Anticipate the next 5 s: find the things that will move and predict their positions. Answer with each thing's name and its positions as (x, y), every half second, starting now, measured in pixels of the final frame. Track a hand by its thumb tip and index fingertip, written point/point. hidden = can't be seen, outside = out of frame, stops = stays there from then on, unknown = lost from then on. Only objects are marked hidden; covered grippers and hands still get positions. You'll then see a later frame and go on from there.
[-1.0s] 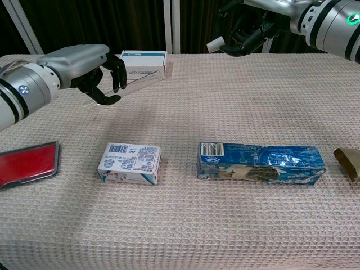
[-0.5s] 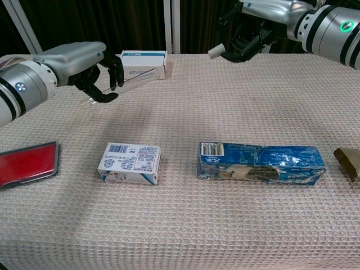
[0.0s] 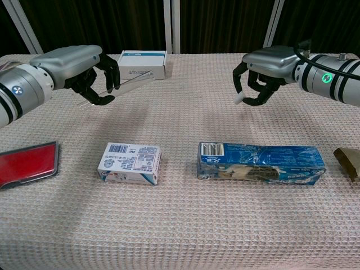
small white stopper: (240, 98) (246, 108) (247, 108) (247, 107) (248, 107) (245, 109) stops
left robot hand: (113, 97)/(110, 91) (109, 99)/(105, 93) (109, 98)/(105, 92) (107, 98)/(104, 92) (109, 99)/(105, 93) (108, 99)/(105, 93) (109, 99)/(106, 94) (110, 98)/(106, 93) (109, 100)/(105, 94) stops
right robot hand: (244, 100)/(240, 92) (250, 109)/(244, 102) (251, 112)/(238, 98) (262, 102)/(247, 83) (260, 102)/(251, 100) (254, 105)/(244, 101) (255, 108)/(245, 105) (260, 106)/(246, 89) (253, 118)/(242, 102) (249, 113)/(242, 103) (249, 109)/(244, 101)

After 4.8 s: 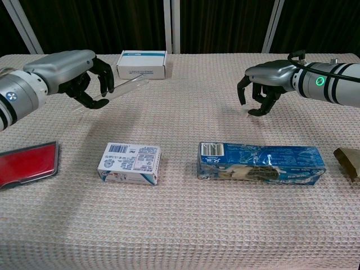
clear glass test tube: (111, 94) (110, 93) (128, 87) (144, 81) (153, 78) (158, 75) (154, 74) (142, 80) (133, 89) (134, 110) (138, 115)
small white stopper: (245, 111) (246, 106) (221, 62) (198, 28) (188, 33) (183, 33) (181, 35) (174, 50) (169, 71) (173, 108) (178, 117)
left robot hand: (107, 101)/(103, 95) (108, 100)/(104, 94) (126, 93)/(122, 88) (142, 88)/(138, 83) (149, 85)/(145, 81) (155, 82)/(151, 78) (152, 80)/(149, 76) (141, 85)/(138, 81) (132, 94)/(128, 89) (131, 117)/(129, 104) (127, 125)/(131, 97)
right robot hand: (249, 112)/(243, 103) (249, 105)/(245, 98) (226, 60)/(221, 52) (205, 25)/(199, 16) (194, 30)/(189, 21) (190, 31)/(183, 21) (188, 34)/(182, 25) (215, 37)/(207, 11) (253, 42)/(242, 4) (322, 62)/(309, 24) (346, 75)/(336, 38)

